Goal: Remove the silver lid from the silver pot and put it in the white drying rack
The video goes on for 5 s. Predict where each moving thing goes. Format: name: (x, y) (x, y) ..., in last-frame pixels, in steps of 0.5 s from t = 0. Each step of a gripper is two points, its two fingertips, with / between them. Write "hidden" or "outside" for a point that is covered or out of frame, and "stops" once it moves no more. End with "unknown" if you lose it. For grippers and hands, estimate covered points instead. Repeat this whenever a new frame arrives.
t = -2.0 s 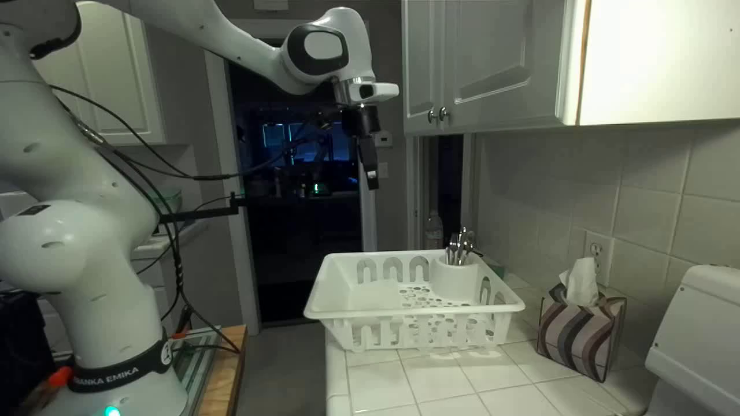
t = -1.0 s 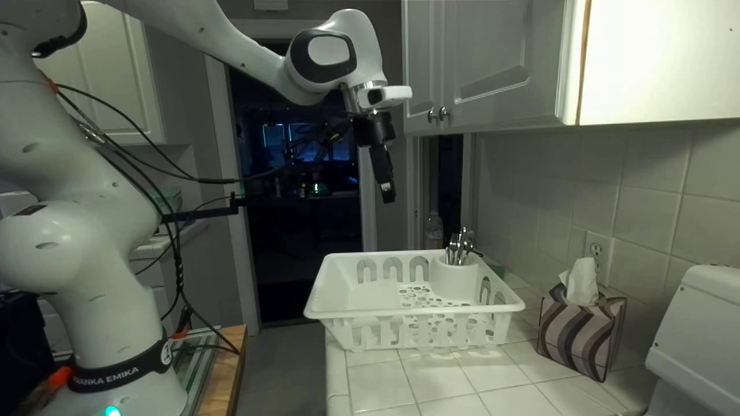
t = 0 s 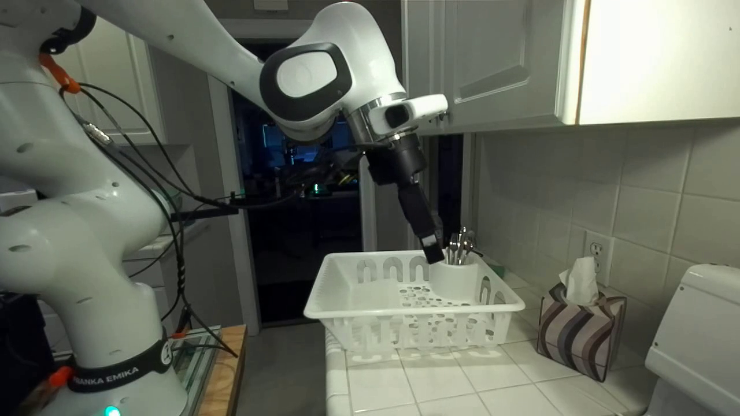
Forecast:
gripper: (438, 261)/(431, 246) (435, 309)/(431, 289) (434, 307)/(429, 288) (436, 329)/(429, 308) (457, 410)/(447, 366) outside outside outside outside outside outside

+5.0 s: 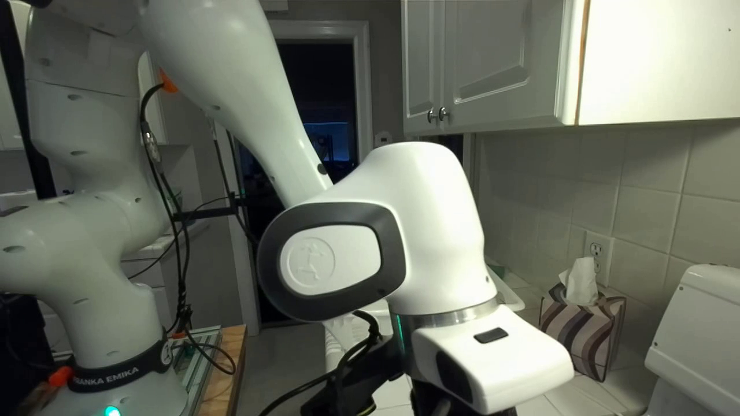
silver pot lid: hidden hidden hidden hidden hidden (525, 404) (511, 350) (477, 295) (455, 274) (438, 274) (425, 283)
gripper: outside outside outside outside outside outside (518, 331)/(511, 324) (487, 282)/(480, 279) (463, 260)/(455, 258) (444, 261)/(436, 260) (434, 275)/(426, 273)

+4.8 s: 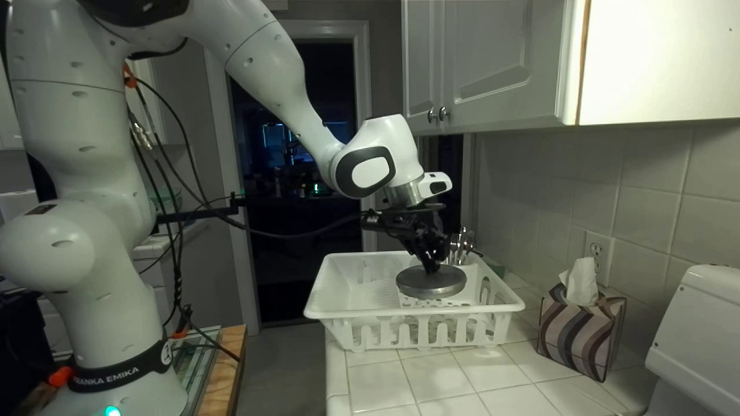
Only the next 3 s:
silver pot lid: (430, 281) (418, 287) (408, 291) (405, 295) (404, 300) (404, 306) (404, 310)
gripper: (438, 271)/(430, 269) (425, 278)/(418, 275) (416, 284)/(409, 281) (413, 289)/(406, 286) (415, 298)/(409, 294) (417, 305)/(406, 297) (419, 302)/(400, 284)

